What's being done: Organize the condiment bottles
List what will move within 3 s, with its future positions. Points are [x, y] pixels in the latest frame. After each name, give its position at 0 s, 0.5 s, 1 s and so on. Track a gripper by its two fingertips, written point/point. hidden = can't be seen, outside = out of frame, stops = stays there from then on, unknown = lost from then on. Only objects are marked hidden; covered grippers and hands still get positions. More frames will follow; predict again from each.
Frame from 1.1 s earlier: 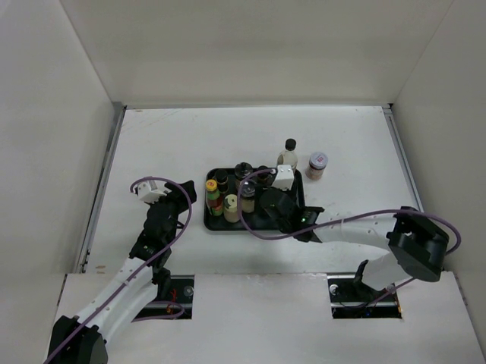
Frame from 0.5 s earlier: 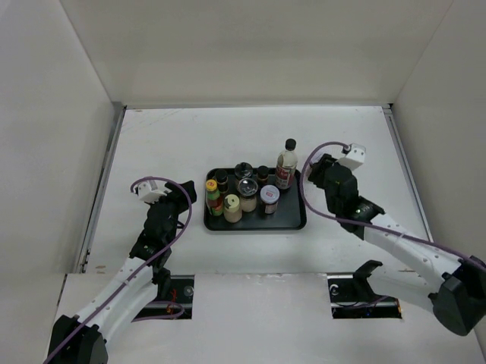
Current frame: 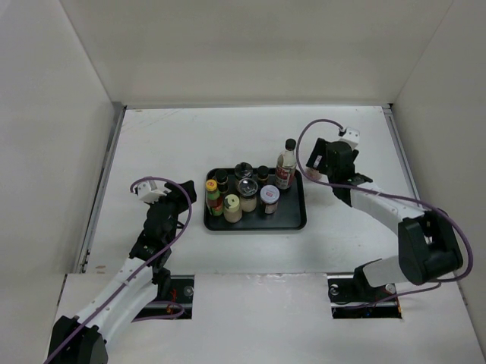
small jar with white lid: [316, 166] [314, 166] [312, 185] [293, 207] stops
robot's left gripper: [177, 189]/[190, 181] [176, 189]/[190, 181] [176, 189]/[190, 181] [176, 189]/[190, 181] [170, 191]/[191, 178] [161, 196]/[183, 181] [161, 195]/[183, 179]
robot's right gripper: [312, 156]/[333, 162] [311, 157]/[326, 161] [310, 175]/[327, 178] [287, 200]/[303, 199] [284, 195]/[304, 195] [308, 170]/[331, 177] [316, 177]/[338, 187]

